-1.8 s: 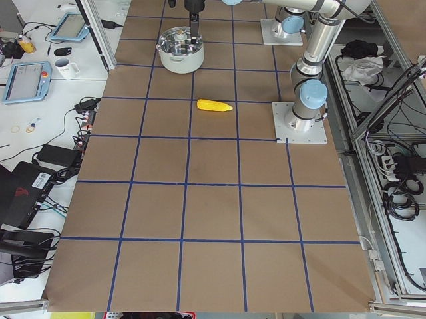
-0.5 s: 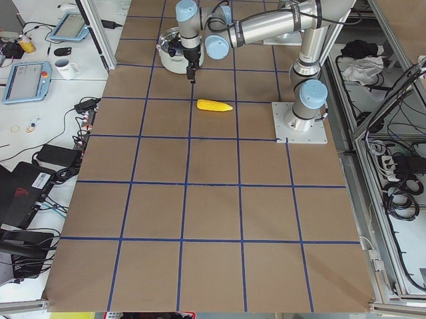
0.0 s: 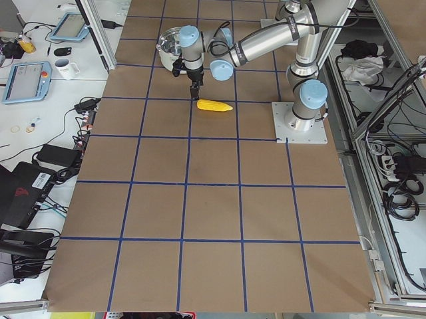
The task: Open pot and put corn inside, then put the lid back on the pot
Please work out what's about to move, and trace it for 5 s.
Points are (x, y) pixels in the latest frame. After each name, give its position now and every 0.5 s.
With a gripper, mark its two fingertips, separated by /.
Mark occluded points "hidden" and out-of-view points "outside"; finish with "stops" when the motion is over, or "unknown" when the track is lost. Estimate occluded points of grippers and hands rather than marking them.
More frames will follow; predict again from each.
yellow corn cob: (214, 106) (214, 106) (214, 106) (214, 106) (214, 106) (217, 105) (220, 104) (221, 101) (209, 87) (196, 73) (182, 46)
robot's left gripper: (198, 100)/(201, 86) (201, 108)/(205, 95) (203, 112)/(207, 98) (208, 112)/(211, 99) (211, 111)/(213, 102) (213, 108)/(214, 104) (217, 107)/(218, 102) (220, 106)/(220, 101) (210, 95)/(210, 91) (194, 77)/(194, 73) (179, 50)/(179, 45)
robot's right gripper: outside outside outside (180, 17)/(181, 7) (174, 40)/(175, 30) (176, 39)/(177, 30) (178, 39)/(178, 32) (177, 37)/(178, 32) (182, 19)/(182, 14) outside outside

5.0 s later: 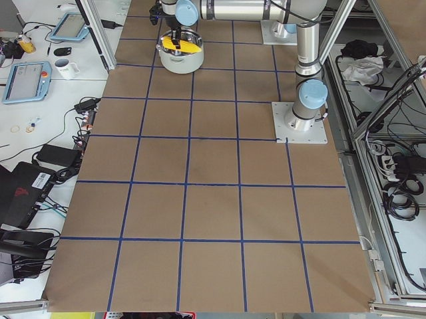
yellow corn cob: (181, 45) (171, 37) (172, 42) (179, 40) (180, 49) stops
robot's left gripper: (178, 49)/(179, 44) (169, 41)/(169, 37) (169, 45)/(170, 41) (177, 43)/(178, 39) (178, 43)/(179, 36) (177, 39)/(179, 29) (176, 33)/(177, 22) (180, 40)/(182, 27) (189, 46)/(191, 33) (186, 52)/(189, 39) (188, 55)/(190, 42)
robot's right gripper: outside outside outside outside outside outside outside outside (178, 17)/(179, 12) (176, 35)/(178, 30) (177, 38)/(178, 33)

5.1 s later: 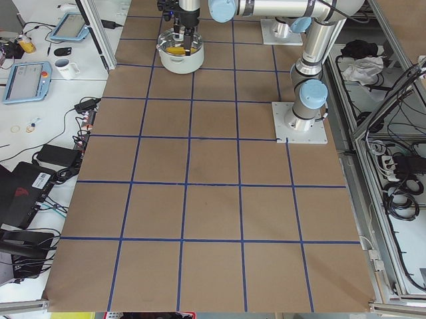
robot's right gripper: (177, 38)/(178, 33) (177, 37)/(177, 32) (177, 37)/(178, 32) (177, 37)/(178, 32) (178, 38)/(178, 33) (178, 39)/(179, 33) (179, 38)/(179, 33) (180, 38)/(181, 33) (180, 39)/(181, 33) (180, 39)/(181, 33) (181, 31)/(181, 21)

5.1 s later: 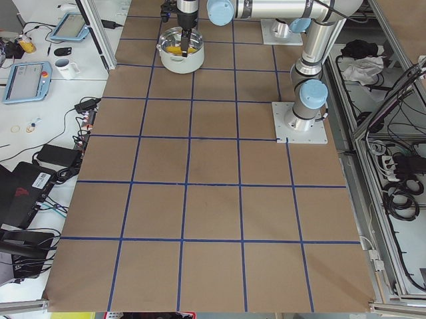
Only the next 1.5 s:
robot's right gripper: (183, 21)/(184, 11) outside outside outside

